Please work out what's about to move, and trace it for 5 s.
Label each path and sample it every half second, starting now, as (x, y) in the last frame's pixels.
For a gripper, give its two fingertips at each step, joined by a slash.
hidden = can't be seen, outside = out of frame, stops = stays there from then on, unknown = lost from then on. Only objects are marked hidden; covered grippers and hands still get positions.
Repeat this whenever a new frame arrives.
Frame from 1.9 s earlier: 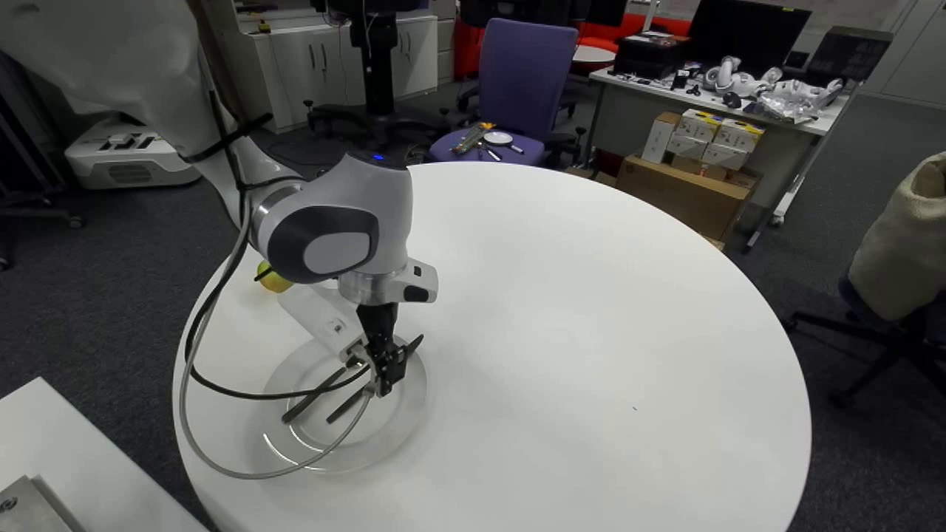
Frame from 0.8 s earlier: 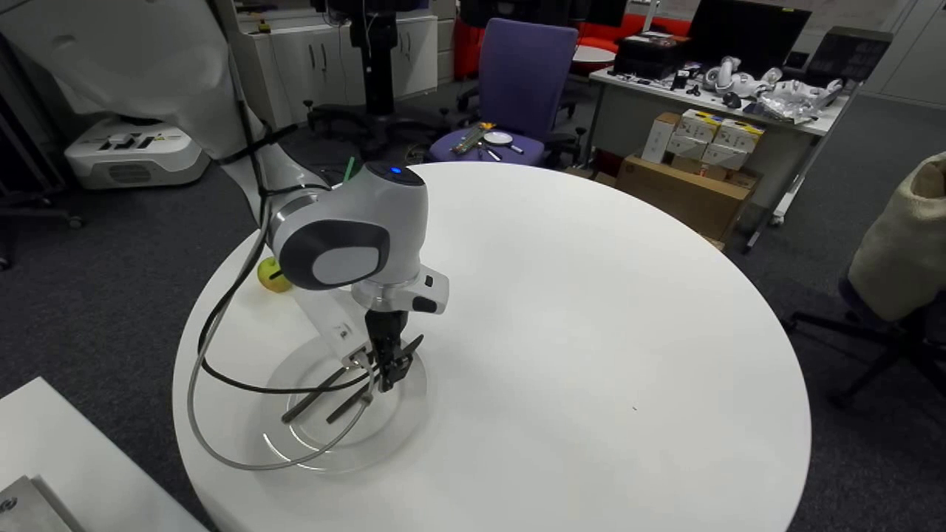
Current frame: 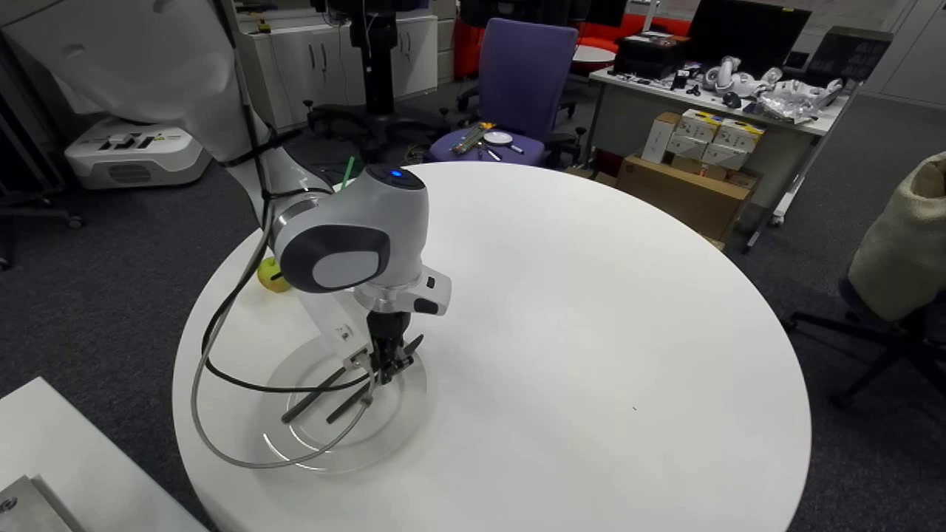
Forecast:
silver table knife: (375, 378) (377, 378) (377, 378) (377, 378) (389, 376) (435, 370) (477, 380) (511, 380) (544, 380) (533, 385) (528, 396)
gripper: (386, 383)/(377, 371) (387, 382)/(378, 370) (392, 388)/(375, 366) (387, 387)/(379, 377) (391, 379)/(388, 376) (441, 378)/(437, 375) (496, 379)/(490, 376) (550, 384)/(545, 381) (546, 386)/(541, 383) (531, 389)/(526, 387) (530, 398)/(525, 396)

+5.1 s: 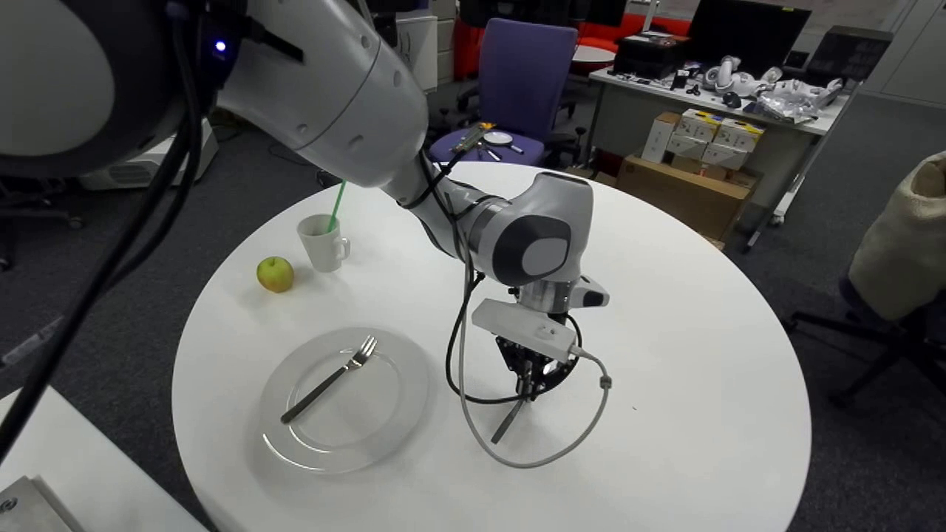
gripper: (530, 400)/(524, 398) (536, 407)/(517, 397) (553, 392)/(508, 371) (514, 378)/(464, 350) (420, 395)/(376, 366) (352, 407)/(313, 384) (329, 398)/(296, 369) (335, 390)/(304, 358) (349, 390)/(320, 359) (354, 392)/(329, 367) (355, 376)/(347, 368)

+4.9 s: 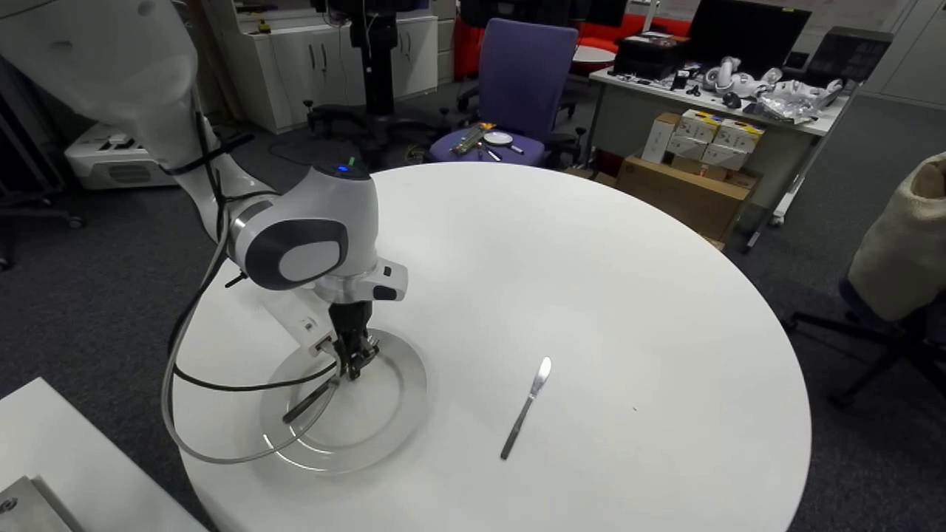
silver fork: (333, 381) (336, 379) (368, 384) (422, 371) (473, 358) (503, 358) (510, 368) (502, 383) (502, 391) (503, 394) (504, 398)
gripper: (355, 378)/(345, 368) (355, 372)/(352, 369) (388, 381)/(384, 377) (450, 372)/(445, 368) (502, 345)/(496, 341) (528, 354)/(523, 352) (517, 370)/(512, 368) (509, 386)/(504, 384) (510, 389)/(505, 387) (511, 395)/(506, 392) (521, 394)/(509, 389)

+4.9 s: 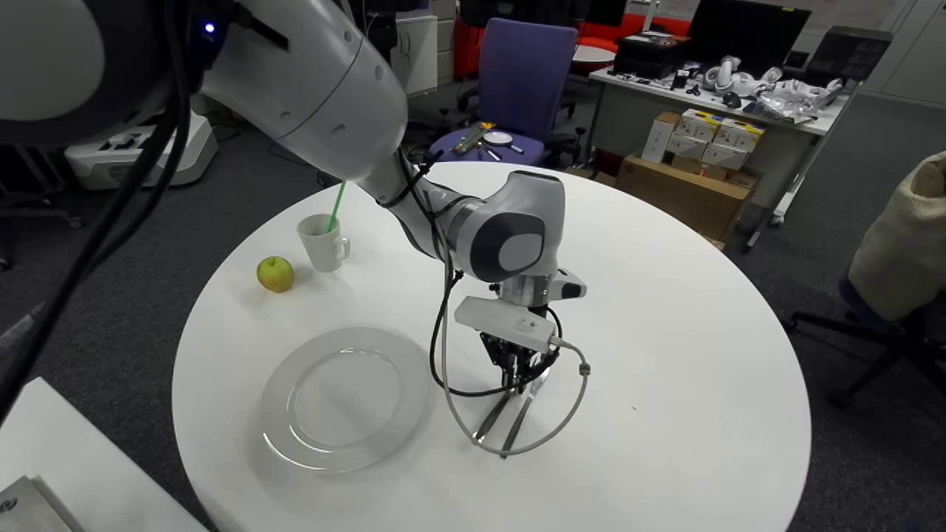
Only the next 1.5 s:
gripper: (519, 394)/(510, 390) (542, 393)/(505, 377) (526, 370)/(474, 339) (426, 375)/(381, 339)

